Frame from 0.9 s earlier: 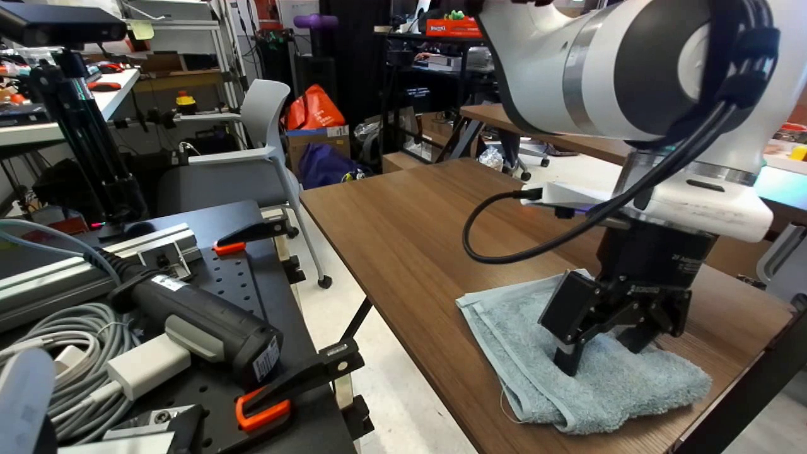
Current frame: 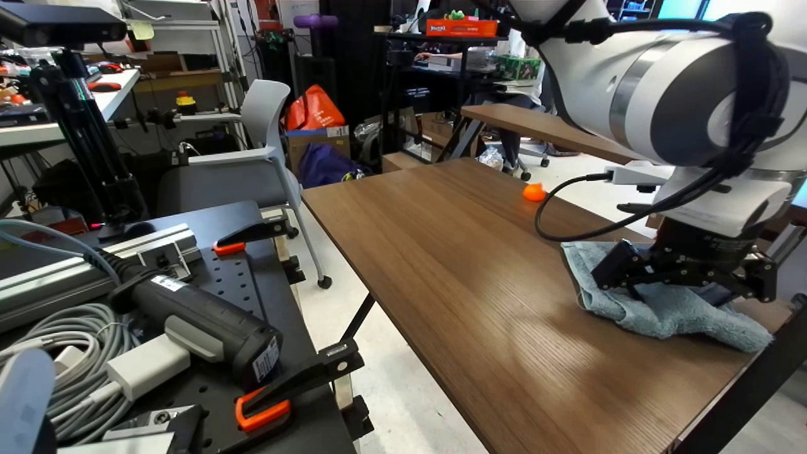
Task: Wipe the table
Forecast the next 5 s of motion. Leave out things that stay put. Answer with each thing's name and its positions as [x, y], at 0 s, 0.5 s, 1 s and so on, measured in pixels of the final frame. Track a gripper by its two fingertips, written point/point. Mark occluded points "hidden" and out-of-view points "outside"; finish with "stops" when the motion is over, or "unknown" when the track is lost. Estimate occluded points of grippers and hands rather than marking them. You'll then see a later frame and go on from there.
light blue towel: [659, 296] [627, 249] [601, 237] [580, 264] [528, 282] [465, 262] [451, 242] [453, 233] [468, 227] [451, 207] [452, 191]
gripper: [623, 316]/[698, 322] [601, 265]/[663, 255] [577, 257]/[631, 242] [561, 284]/[613, 265] [514, 299]/[556, 280] [452, 280]/[484, 268] [442, 259]/[471, 245] [444, 254]/[473, 240] [460, 241]/[494, 228] [436, 223]/[467, 210] [433, 202]/[463, 186]

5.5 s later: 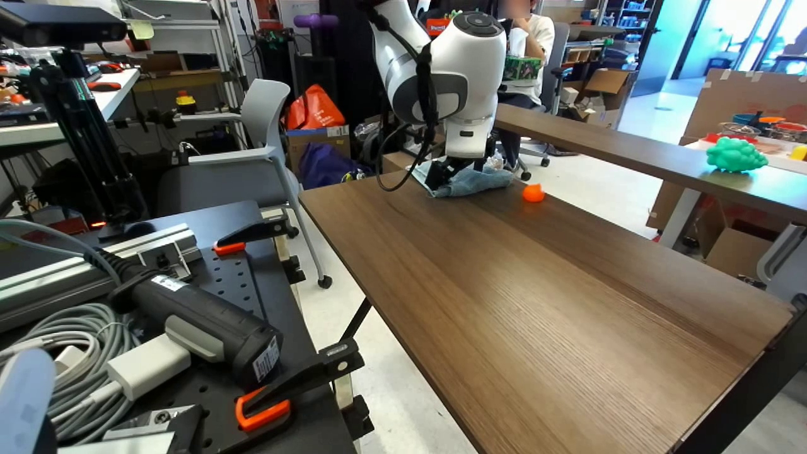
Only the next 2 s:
light blue towel: [463, 178] [443, 188] [417, 206] stops
gripper: [446, 192]/[475, 173] [431, 202]/[459, 183] [386, 217]/[415, 203] [359, 224]/[385, 216] [379, 153]/[412, 141]

